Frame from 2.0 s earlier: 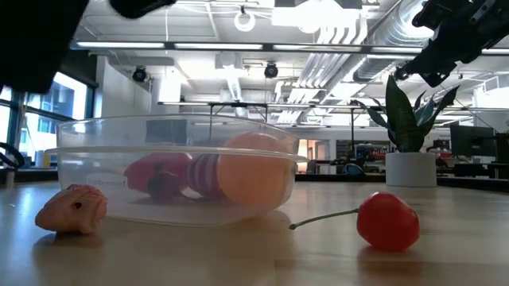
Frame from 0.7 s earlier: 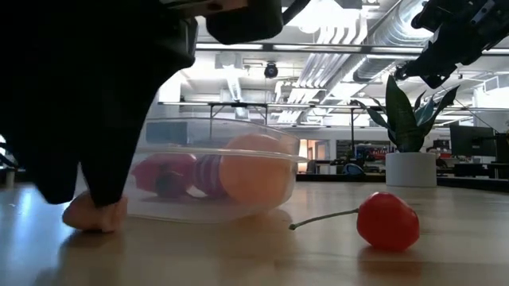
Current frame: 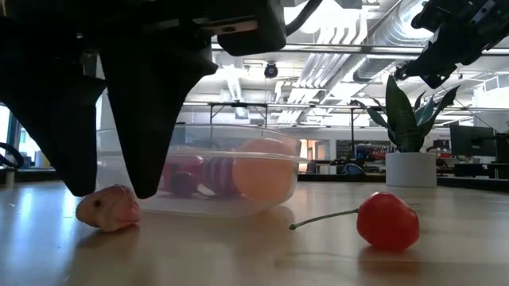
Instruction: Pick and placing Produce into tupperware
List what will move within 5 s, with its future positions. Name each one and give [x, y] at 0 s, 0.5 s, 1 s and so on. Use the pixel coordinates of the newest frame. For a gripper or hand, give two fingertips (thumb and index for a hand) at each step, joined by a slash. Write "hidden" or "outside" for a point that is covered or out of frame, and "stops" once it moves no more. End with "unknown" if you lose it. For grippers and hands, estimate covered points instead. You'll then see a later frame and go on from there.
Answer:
pinkish-brown ginger piece: [109, 208] [113, 208] [124, 208] [120, 208] [120, 208] [103, 156] [81, 86] [161, 40] [173, 103] [159, 137] [157, 143]
robot's left gripper: [99, 167]/[154, 165] [110, 182]/[163, 181] [107, 192]/[160, 193] [107, 192]/[160, 193] [117, 193]/[151, 193] [118, 192]/[152, 193] [92, 85]/[126, 79] [158, 33]/[182, 28] [170, 99]/[192, 99] [158, 133]/[181, 135] [158, 134]/[181, 136]

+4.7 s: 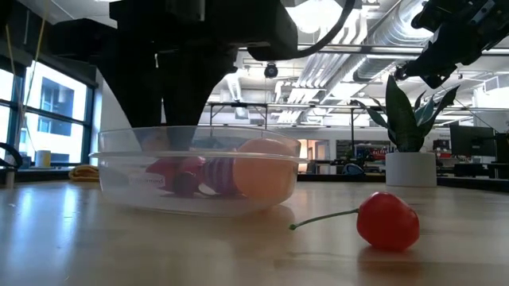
pinkish-brown ginger piece: [157, 143] [158, 144] [162, 151] [167, 160] [164, 175] [163, 185] stops
robot's left gripper: [158, 134]/[181, 136] [159, 134]/[181, 136] [162, 143]/[185, 146] [167, 150]/[189, 152] [165, 149]/[191, 152] [164, 147]/[190, 150] [187, 67]/[210, 64] outside outside outside outside

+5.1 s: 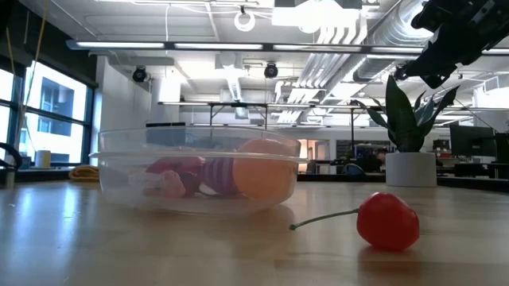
robot's left gripper: outside [367, 4]/[368, 4] [399, 28]/[399, 28] outside outside outside outside outside stops

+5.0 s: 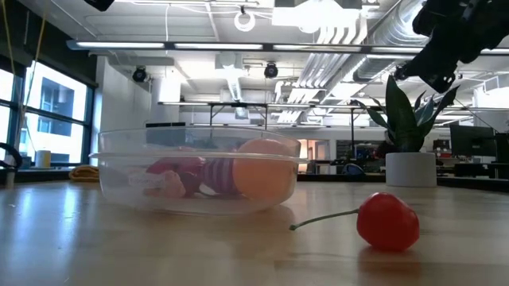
robot's right gripper: [403, 75]/[403, 75] [370, 8]/[370, 8] [306, 6]/[306, 6] [284, 79]/[284, 79] [278, 155]/[278, 155] [279, 164]/[279, 164] [281, 165]/[281, 165] [282, 165]/[283, 166] [278, 165]/[287, 167] [275, 170]/[290, 172] [271, 172]/[286, 176]

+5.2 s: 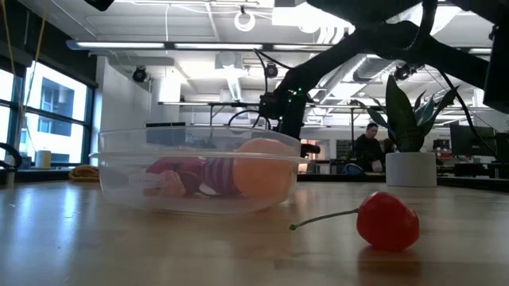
orange fruit: [264, 169] [264, 169] [264, 169] [264, 169] [264, 169] [264, 169] [264, 169] [264, 169] [264, 169] [264, 169] [249, 169]
red strawberry: hidden hidden hidden hidden hidden hidden [262, 81] [262, 92] [262, 109] [262, 127] hidden
human hand: outside [495, 57]/[391, 33] [473, 83]/[375, 46] [491, 101]/[395, 62] [494, 93]/[401, 58] outside outside outside outside outside outside
robot's right gripper: [273, 174]/[288, 177] [273, 178]/[289, 181] [272, 178]/[287, 182] [275, 179]/[286, 181] [275, 179]/[284, 181] [272, 167]/[281, 169] [266, 112]/[273, 114] [251, 61]/[257, 68] [254, 86]/[261, 95] [259, 138]/[266, 146] [268, 153]/[274, 158]

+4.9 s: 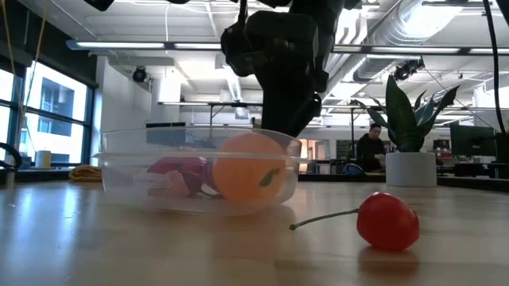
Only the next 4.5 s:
red cherry with stem: [387, 222] [387, 222] [387, 222] [387, 222] [387, 222] [387, 222] [387, 222] [387, 222] [376, 218] [361, 214]
robot's right gripper: [267, 153]/[274, 158] [267, 152]/[275, 159] [267, 131]/[274, 141] [316, 49]/[320, 61] [386, 56]/[396, 59] [402, 46]/[402, 54] outside/[444, 44] [463, 107]/[420, 136] [444, 229]/[393, 219] [400, 248]/[368, 230]

